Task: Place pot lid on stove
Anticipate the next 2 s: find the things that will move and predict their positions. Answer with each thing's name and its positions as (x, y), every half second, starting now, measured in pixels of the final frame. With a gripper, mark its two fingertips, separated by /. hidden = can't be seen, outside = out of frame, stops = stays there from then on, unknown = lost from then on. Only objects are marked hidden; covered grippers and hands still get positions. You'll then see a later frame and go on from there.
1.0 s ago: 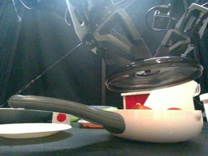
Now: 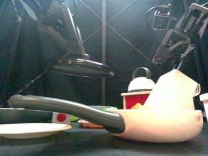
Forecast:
glass pot lid: (80, 68) (57, 75) (44, 78) hidden hidden
left gripper: (84, 59)/(75, 59) (61, 68)/(53, 68) (43, 78)/(36, 78) (32, 88)/(25, 88) (21, 98)/(14, 98)

